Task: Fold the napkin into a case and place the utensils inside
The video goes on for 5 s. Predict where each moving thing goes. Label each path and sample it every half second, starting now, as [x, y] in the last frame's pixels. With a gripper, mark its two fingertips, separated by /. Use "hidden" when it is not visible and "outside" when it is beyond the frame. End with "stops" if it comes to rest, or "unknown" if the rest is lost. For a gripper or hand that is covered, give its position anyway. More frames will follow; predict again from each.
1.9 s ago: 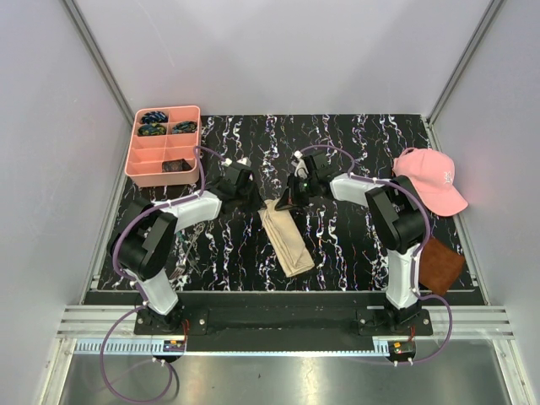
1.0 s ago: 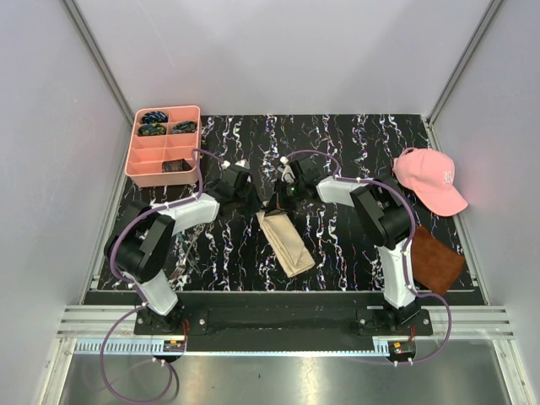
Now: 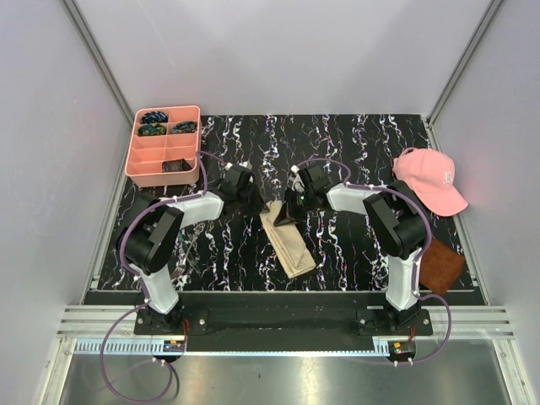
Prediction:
robot's left gripper: [269, 210]/[269, 210] [271, 210]/[273, 210] [264, 213]/[273, 210] [268, 252]/[269, 252] [279, 257]/[279, 257] [278, 256]/[278, 256] [282, 225]/[282, 225] [277, 237]/[277, 237] [260, 207]/[267, 205] [253, 213]/[260, 211] [255, 212]/[259, 211]
robot's right gripper: [276, 224]/[276, 224] [278, 231]/[278, 231] [282, 236]/[293, 237] [285, 253]/[291, 252] [286, 257]/[286, 257] [285, 262]/[285, 262] [282, 262]/[284, 262] [285, 249]/[296, 250] [276, 211]/[284, 212] [267, 213]/[272, 214] [267, 214]/[269, 214]

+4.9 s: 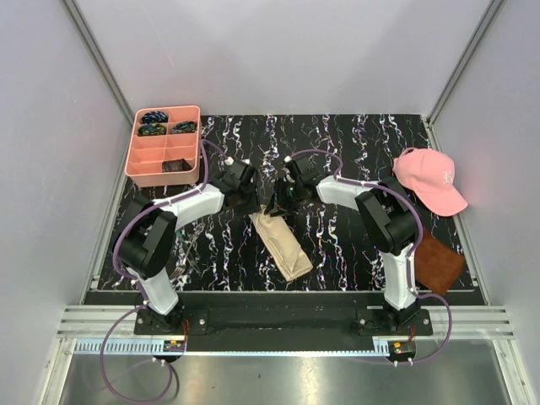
beige cloth napkin: [281, 244] [279, 242] [279, 243] [276, 242] [275, 241] [275, 241] [273, 241] [262, 243] [248, 246] [258, 245] [267, 240]
robot's left gripper: [253, 212]/[260, 211] [258, 211]/[258, 211] [259, 213]/[259, 213] [255, 215]/[258, 214] [221, 198]/[233, 191] [196, 208]/[208, 200] [196, 214]/[208, 206] [194, 214]/[206, 205] [195, 216]/[207, 207] [210, 216]/[221, 209] [254, 210]/[257, 208]
robot's right gripper: [266, 213]/[270, 215] [266, 214]/[266, 214] [262, 216]/[262, 216] [259, 218]/[272, 217] [255, 240]/[273, 232] [259, 245]/[271, 237] [262, 245]/[266, 241] [257, 241]/[257, 241] [244, 237]/[244, 237] [272, 225]/[278, 226] [276, 241]/[284, 240]

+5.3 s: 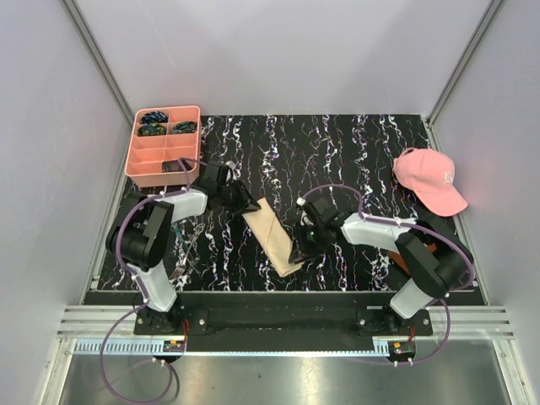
beige cloth napkin: [273, 237] [273, 235] [276, 230] [294, 212] [312, 200] [334, 189] [347, 184] stops
silver fork: [187, 249] [187, 249] [187, 249] [187, 249] [187, 249] [187, 249] [187, 249] [187, 249] [187, 249] [196, 251] [208, 254]
robot's left gripper: [257, 209]/[260, 207] [253, 201]/[258, 198] [238, 201]/[246, 197] [257, 203]/[268, 199] [278, 215]/[289, 213] [307, 216]/[313, 214] [338, 210]/[349, 208] [219, 203]/[245, 198] [184, 245]/[205, 241] [197, 242]/[203, 240] [211, 229]/[211, 229]
robot's right gripper: [291, 261]/[295, 261] [286, 248]/[293, 248] [273, 270]/[281, 270] [335, 196]/[344, 201] [335, 203]/[352, 211] [342, 196]/[361, 205] [353, 192]/[374, 201] [324, 200]/[347, 204] [306, 208]/[329, 209] [306, 206]/[328, 207] [286, 221]/[305, 219]

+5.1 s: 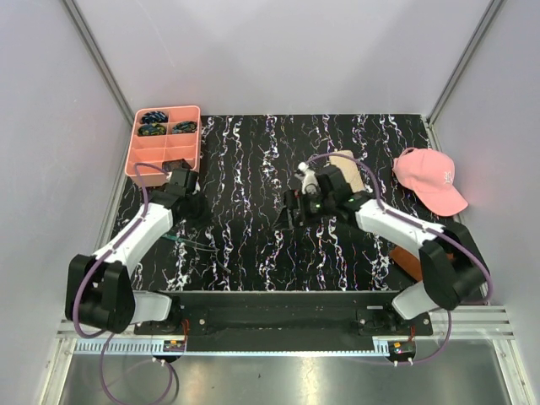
silver fork: [210, 254] [210, 254] [214, 253] [233, 247] [283, 229] [297, 223] [300, 221] [294, 208] [284, 196] [298, 214] [298, 218]
robot's left gripper: [216, 223]/[216, 223] [202, 223]/[214, 216] [167, 235]/[183, 222] [191, 231]/[211, 224] [267, 227]/[283, 237] [285, 215]/[297, 237] [301, 221]/[306, 236] [291, 199]/[291, 199] [277, 184]/[277, 184] [288, 193]/[288, 193] [290, 199]/[290, 199]
robot's right gripper: [275, 228]/[292, 225] [237, 241]/[253, 238] [210, 241]/[222, 236] [225, 234]/[225, 234] [284, 199]/[284, 199] [294, 214]/[294, 214] [293, 211]/[293, 211] [293, 206]/[302, 218] [301, 202]/[312, 199] [299, 201]/[305, 198] [295, 184]/[298, 182]

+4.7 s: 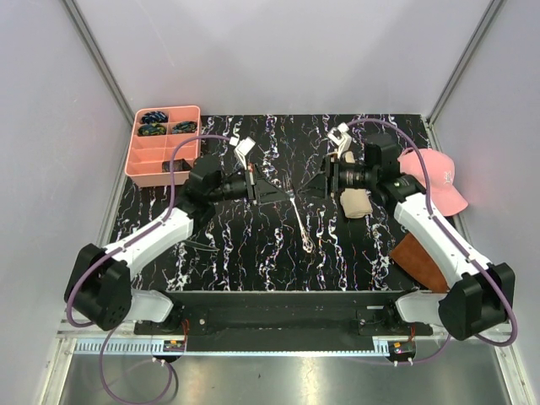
silver fork: [299, 216] [298, 219] [300, 220] [302, 220] [303, 219] [311, 207] [338, 172] [360, 142] [351, 150] [347, 150] [345, 155]
robot's left gripper: [289, 196]/[289, 196] [289, 200]/[289, 200] [291, 202]/[291, 202] [292, 201]/[292, 201] [294, 200]/[294, 200] [292, 198]/[296, 197] [309, 202]/[313, 199] [350, 203]/[353, 202] [356, 206]/[357, 206] [354, 209]/[355, 208] [351, 211]/[352, 210]
robot's right gripper: [298, 193]/[303, 190] [294, 180]/[300, 178] [287, 185]/[302, 183] [287, 184]/[302, 183] [287, 184]/[297, 183] [297, 180]/[297, 180] [354, 140]/[355, 140] [360, 111]/[361, 111] [348, 121]/[348, 121] [342, 118]/[342, 118] [339, 124]/[340, 124]

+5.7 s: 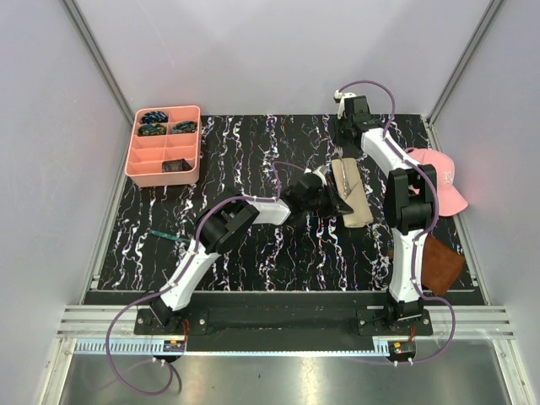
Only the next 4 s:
silver fork: [343, 170] [344, 172] [345, 174] [345, 176] [346, 180] [347, 194] [348, 199] stops
robot's left gripper: [351, 210]/[352, 210] [348, 217]/[349, 217] [348, 219]/[349, 218] [349, 227]/[349, 226] stops
robot's right gripper: [339, 142]/[339, 142] [340, 145]/[340, 145] [340, 146]/[341, 145] [341, 146]/[341, 146] [341, 152]/[342, 152] [343, 172]/[343, 172] [345, 171]/[346, 171] [343, 176]/[344, 176] [340, 183]/[353, 182]

